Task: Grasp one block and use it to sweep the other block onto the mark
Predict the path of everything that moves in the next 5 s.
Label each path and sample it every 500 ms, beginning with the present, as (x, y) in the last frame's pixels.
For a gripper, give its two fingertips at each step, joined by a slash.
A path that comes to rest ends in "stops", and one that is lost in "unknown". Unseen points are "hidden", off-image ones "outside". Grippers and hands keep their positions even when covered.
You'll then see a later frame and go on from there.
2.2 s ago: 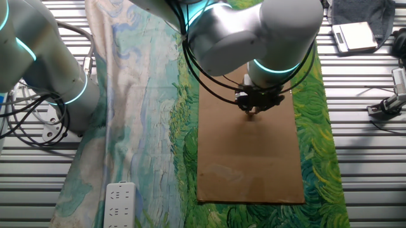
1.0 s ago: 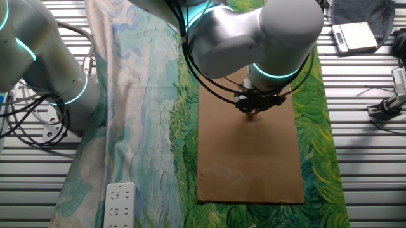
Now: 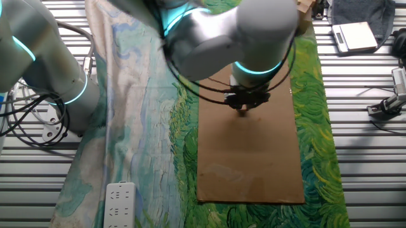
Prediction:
small wooden block: (242, 110) (245, 107) (247, 105) (249, 103) (251, 101) (249, 98) (249, 93) (248, 88) (252, 89) (258, 92) (261, 99)
gripper: (240, 109)/(246, 108) (243, 108)/(248, 108) (245, 108)/(250, 108) (248, 104)/(253, 104) (249, 102)/(255, 101) (248, 96)/(254, 96) (249, 92)/(254, 92) (247, 88)/(252, 89) (249, 87)/(254, 87) (260, 92)/(265, 92) (259, 102)/(264, 101)

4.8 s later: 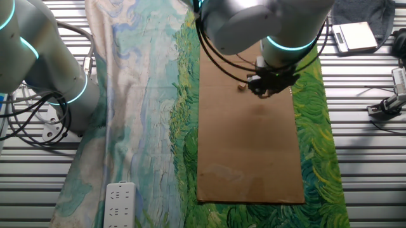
small wooden block: (263, 95) (257, 105) (252, 110) stops
gripper: (261, 97)/(267, 97) (254, 107)/(260, 106) (249, 110)/(254, 110) (249, 111)/(255, 111) (248, 111)/(254, 111) (245, 111)/(257, 110) (238, 109)/(264, 108) (237, 106)/(263, 106) (238, 105)/(263, 106) (242, 104)/(258, 105) (257, 97)/(257, 97)

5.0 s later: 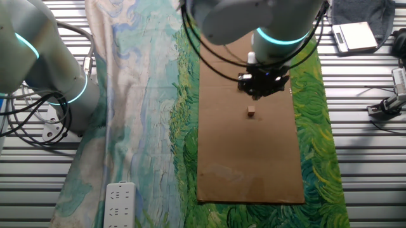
gripper: (257, 97)/(257, 97) (260, 92)/(260, 92) (260, 92)/(260, 92) (260, 92)/(260, 92) (260, 92)/(260, 92) (260, 92)/(260, 92) (260, 92)/(260, 92) (260, 92)/(260, 92) (260, 93)/(260, 93) (272, 113)/(272, 113) (283, 140)/(283, 140)

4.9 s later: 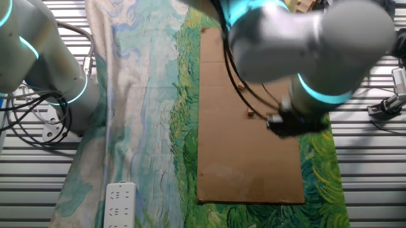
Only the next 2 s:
gripper: (281, 134)/(281, 134) (284, 148)/(284, 148) (284, 151)/(284, 151) stops

